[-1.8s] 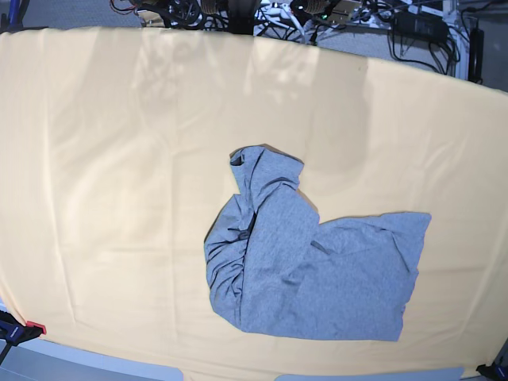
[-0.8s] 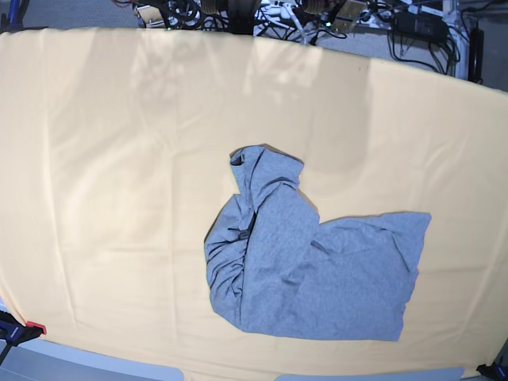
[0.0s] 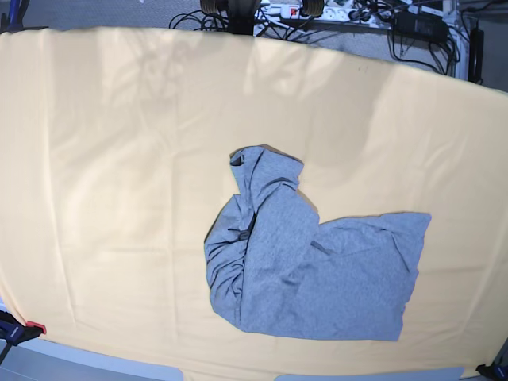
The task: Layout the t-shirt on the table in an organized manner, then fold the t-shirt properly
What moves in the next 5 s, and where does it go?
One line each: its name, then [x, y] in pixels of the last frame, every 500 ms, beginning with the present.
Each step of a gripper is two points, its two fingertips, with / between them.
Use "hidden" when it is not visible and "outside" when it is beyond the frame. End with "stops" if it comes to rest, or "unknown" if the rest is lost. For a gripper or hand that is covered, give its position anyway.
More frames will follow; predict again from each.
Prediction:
grey-blue t-shirt: [306, 263] [306, 263] [306, 263] [306, 263] [306, 263] [306, 263] [306, 263] [306, 263] [306, 263] [305, 264] [296, 256]
robot's left gripper: outside [355, 6]/[354, 6] [357, 47]/[357, 46] [374, 109]/[374, 109] [400, 146]/[399, 145] [401, 141]/[401, 141] stops
robot's right gripper: outside outside [84, 39]/[83, 40] [121, 121]/[120, 122] [211, 143]/[200, 154] [238, 170]/[216, 187] [255, 160]/[237, 177] [258, 171]/[237, 187] [264, 167]/[250, 178] [245, 177]/[243, 179] [178, 161]/[176, 163]

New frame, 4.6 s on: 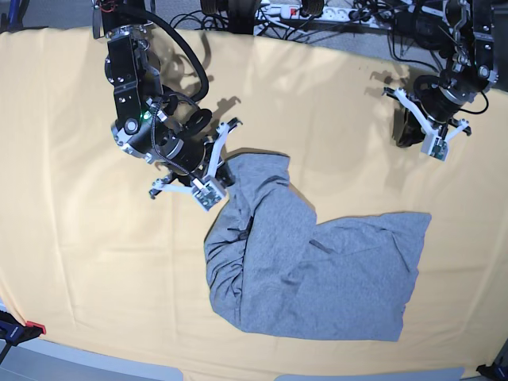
grey-blue t-shirt: [304, 264] [294, 254] [276, 229] [259, 203] [259, 203] [259, 203] [258, 203] [261, 197] [264, 180] [264, 156] [265, 130]
robot's left gripper: [402, 141]/[401, 141] [401, 141]/[400, 140] [402, 140]/[402, 139] [452, 173]/[443, 172] [417, 186]/[394, 182] [393, 190]/[373, 185] [375, 179]/[371, 178] [373, 149]/[372, 148] [409, 153]/[408, 152] [414, 116]/[413, 115] [415, 73]/[415, 71]
robot's right gripper: [235, 183]/[233, 185] [168, 147]/[166, 149] [87, 118]/[85, 119] [75, 105]/[73, 106] [77, 104]/[75, 105] [77, 104]/[75, 105] [77, 105]/[75, 106] [77, 107]/[75, 108] [49, 107]/[47, 108] [64, 54]/[62, 55] [66, 29]/[64, 31]

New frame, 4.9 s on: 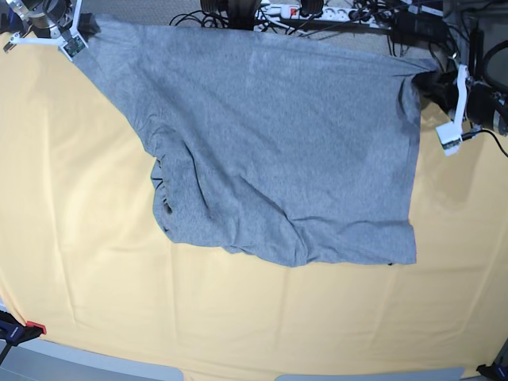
robot's left gripper: [418, 83]/[417, 81] [418, 77]/[409, 51] [433, 133]/[419, 102] [458, 165]/[442, 141] [451, 160]/[435, 139] stops
robot's right gripper: [65, 31]/[63, 32] [83, 17]/[62, 34] [53, 49]/[24, 66] [105, 131]/[73, 149] [131, 168]/[107, 184] [141, 153]/[129, 159] [176, 141]/[167, 149] [147, 175]/[146, 177] [110, 139]/[108, 142] [117, 174]/[96, 192] [136, 157]/[120, 166]

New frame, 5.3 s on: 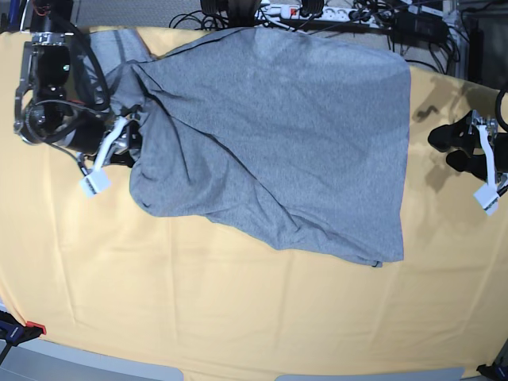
grey-blue t-shirt: [261, 131] [262, 132] [259, 140] [261, 141] [260, 141] stops
robot's left gripper: [447, 159]/[431, 138] [447, 159]/[431, 138] [447, 159]/[431, 138] [447, 159]/[431, 138] [444, 158]/[428, 138] [433, 155]/[418, 136] stops
robot's right gripper: [162, 153]/[148, 163] [164, 179]/[162, 181] [144, 205]/[141, 208] [156, 217]/[153, 221] [120, 255]/[85, 269] [162, 214]/[131, 234] [146, 189]/[116, 201] [173, 166]/[147, 179] [176, 164]/[175, 165] [104, 192]/[103, 192] [148, 157]/[126, 172]

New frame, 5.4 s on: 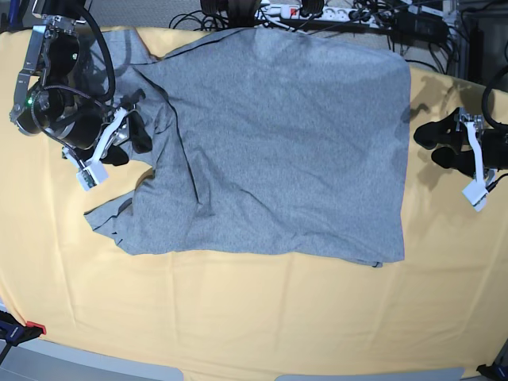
grey-blue t-shirt: [257, 142] [257, 142] [256, 142] [250, 142] [243, 143] stops
robot's right gripper: [153, 151]/[132, 164] [143, 155]/[121, 164] [135, 158]/[133, 160] [68, 176]/[65, 177] [32, 155]/[29, 155] [46, 127]/[43, 127] [60, 154]/[37, 160] [89, 185]/[67, 191] [94, 169]/[75, 172] [65, 165]/[46, 163] [113, 157]/[93, 162]

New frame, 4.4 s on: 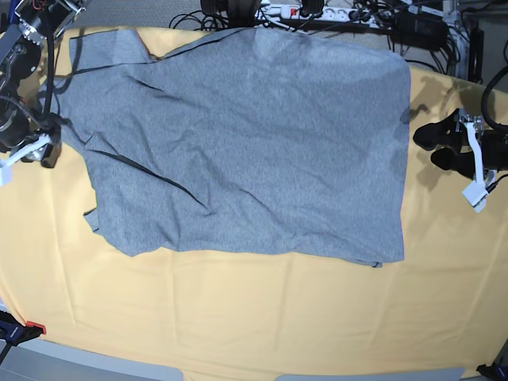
grey-blue t-shirt: [244, 141] [244, 141] [245, 141] [232, 140] [224, 140] stops
robot's left gripper: [432, 157]/[417, 137] [432, 157]/[417, 137] [432, 157]/[417, 137] [432, 157]/[417, 137] [435, 163]/[419, 142] [429, 222]/[404, 212] [399, 237]/[378, 241] [355, 246]/[338, 249] [350, 244]/[348, 244] [361, 245]/[347, 250] [367, 241]/[354, 246]
robot's right gripper: [56, 170]/[36, 166] [108, 157]/[88, 161] [107, 155]/[103, 156] [52, 179]/[48, 179] [49, 153]/[31, 152] [67, 162]/[45, 166] [65, 163]/[43, 167] [66, 164]/[44, 169] [68, 169]/[47, 174] stops

